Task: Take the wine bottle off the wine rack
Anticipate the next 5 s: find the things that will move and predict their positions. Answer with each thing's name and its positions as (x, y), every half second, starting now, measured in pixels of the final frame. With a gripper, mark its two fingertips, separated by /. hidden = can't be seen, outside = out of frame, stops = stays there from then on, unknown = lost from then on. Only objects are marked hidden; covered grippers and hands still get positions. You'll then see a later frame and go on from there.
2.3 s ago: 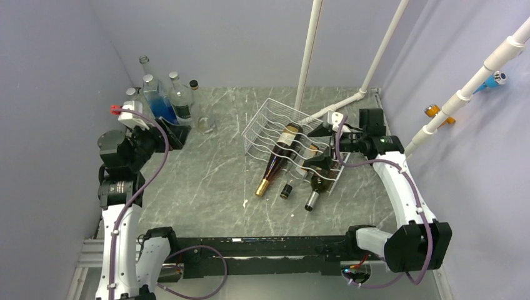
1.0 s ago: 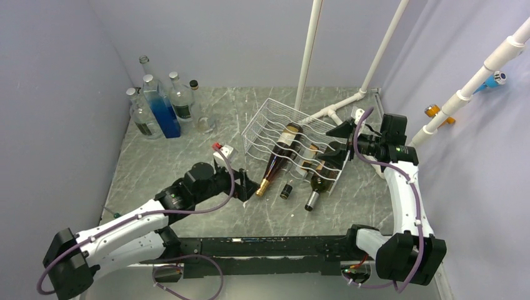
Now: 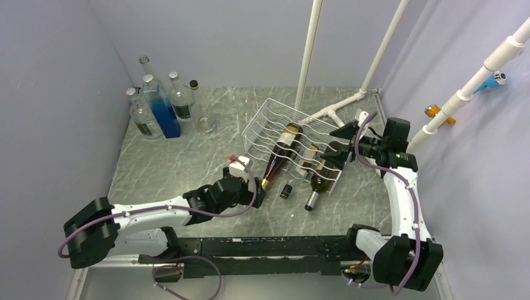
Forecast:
brown wine bottle with gold foil: (280, 155) (280, 155) (280, 155) (280, 155) (280, 156) (272, 165) (263, 174) (256, 180) (252, 183) (250, 186) (249, 187)
robot's left gripper: (245, 184)/(265, 192) (257, 183)/(272, 193) (262, 178)/(274, 185) (265, 174)/(274, 180) (267, 173)/(274, 177) (259, 178)/(267, 183) (249, 188)/(256, 193) (240, 195)/(247, 200) (235, 199)/(242, 204) (232, 201)/(240, 205) (231, 203)/(239, 206)
robot's right gripper: (320, 155)/(330, 133) (320, 155)/(330, 134) (320, 156)/(329, 134) (320, 156)/(329, 134) (320, 156)/(329, 134) (320, 156)/(329, 134) (320, 156)/(329, 134) (320, 156)/(329, 134) (317, 159)/(325, 137) (304, 167)/(308, 144) (284, 183)/(279, 158)

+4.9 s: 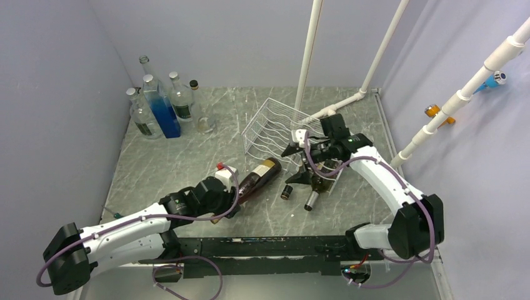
robot's left gripper: (231, 203)/(239, 206) (228, 201)/(237, 203) (231, 202)/(238, 203) (234, 201)/(241, 201) (235, 201)/(242, 200) (234, 202)/(241, 201) (227, 200)/(240, 198) (223, 200)/(237, 198) (215, 196)/(232, 195) (201, 190)/(217, 185) (199, 196)/(212, 182)
robot's right gripper: (285, 182)/(281, 157) (271, 195)/(259, 171) (255, 199)/(242, 175) (248, 202)/(235, 180) (244, 196)/(234, 178) (241, 194)/(234, 179) (239, 199)/(232, 183) (239, 200)/(232, 184) (244, 200)/(238, 184) stops

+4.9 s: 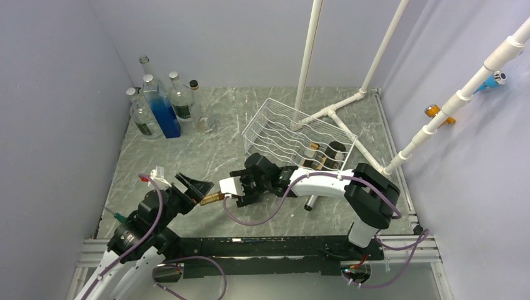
brown wine bottle with gold foil: (242, 189) (243, 190) (243, 190) (242, 189) (241, 187) (240, 184) (239, 180) (234, 176) (224, 171) (208, 160) (194, 145)
robot's left gripper: (199, 195)/(212, 183) (193, 200)/(206, 184) (195, 206)/(205, 187) (201, 203)/(209, 183) (205, 193)/(208, 183) (202, 183)/(204, 177) (197, 169)/(200, 164) (197, 155)/(202, 151) (196, 140)/(204, 139) (194, 126)/(202, 127) (179, 106)/(187, 107)
robot's right gripper: (240, 198)/(236, 181) (241, 200)/(237, 183) (237, 199)/(234, 182) (235, 198)/(233, 181) (235, 197)/(233, 180) (232, 194)/(231, 177) (223, 194)/(220, 172) (227, 185)/(224, 160) (242, 172)/(239, 145) (245, 175)/(242, 149) (245, 176)/(242, 151)

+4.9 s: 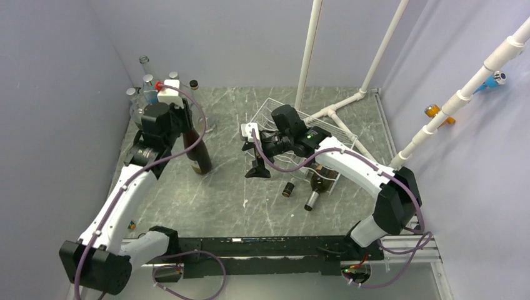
brown wine bottle with gold foil: (195, 148) (190, 135) (187, 126) stops
robot's left gripper: (182, 110)/(190, 110) (172, 96)/(180, 95) (172, 87)/(180, 87) (173, 86)/(181, 86) (158, 69)/(179, 70) (153, 75)/(182, 78) (173, 103)/(197, 107) (192, 125)/(209, 130) (220, 143)/(235, 152) (237, 158)/(251, 167) (253, 170)/(269, 180)
robot's right gripper: (245, 176)/(242, 151) (246, 176)/(242, 150) (247, 174)/(244, 149) (247, 174)/(245, 149) (248, 174)/(245, 149) (254, 171)/(251, 146) (272, 170)/(267, 143) (290, 170)/(288, 142) (302, 168)/(303, 141) (307, 166)/(309, 140) (308, 165)/(311, 139)

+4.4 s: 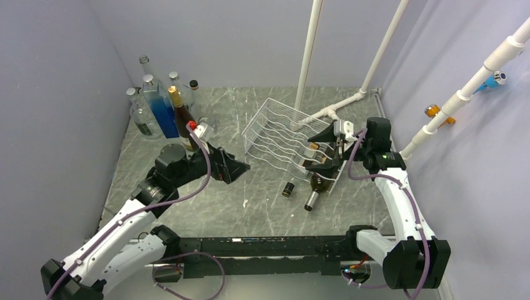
robot's left gripper: (234, 156)/(249, 165) (252, 168)/(268, 179) (260, 175)/(277, 185) (263, 176)/(280, 187) (263, 176)/(281, 186) (263, 179)/(281, 187) (269, 181)/(287, 190) (279, 185)/(295, 192) (286, 185)/(298, 189) (290, 186)/(299, 189) (291, 187)/(296, 188)

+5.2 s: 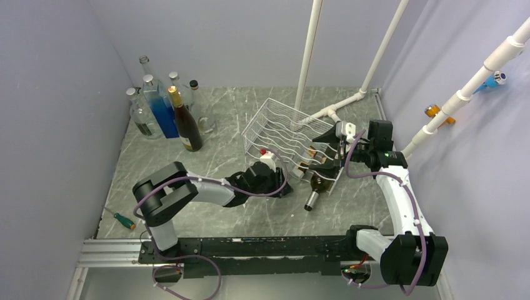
clear bottle with black cap and gold label: (299, 169) (293, 173) (287, 178) (283, 182) (279, 185) (277, 186) (275, 188) (268, 186) stops
robot's left gripper: (287, 189)/(292, 189) (281, 191)/(286, 192) (273, 195)/(278, 196) (267, 198)/(272, 199) (262, 199)/(267, 201) (255, 201)/(260, 203) (252, 203)/(257, 206) (246, 200)/(252, 203) stops
robot's right gripper: (309, 166)/(313, 140) (310, 166)/(313, 140) (310, 166)/(313, 140) (310, 166)/(313, 140) (310, 166)/(313, 140) (310, 166)/(313, 140) (309, 166)/(313, 141) (299, 175)/(299, 148) (285, 187)/(280, 160) (276, 191)/(271, 164) (265, 202)/(257, 175)

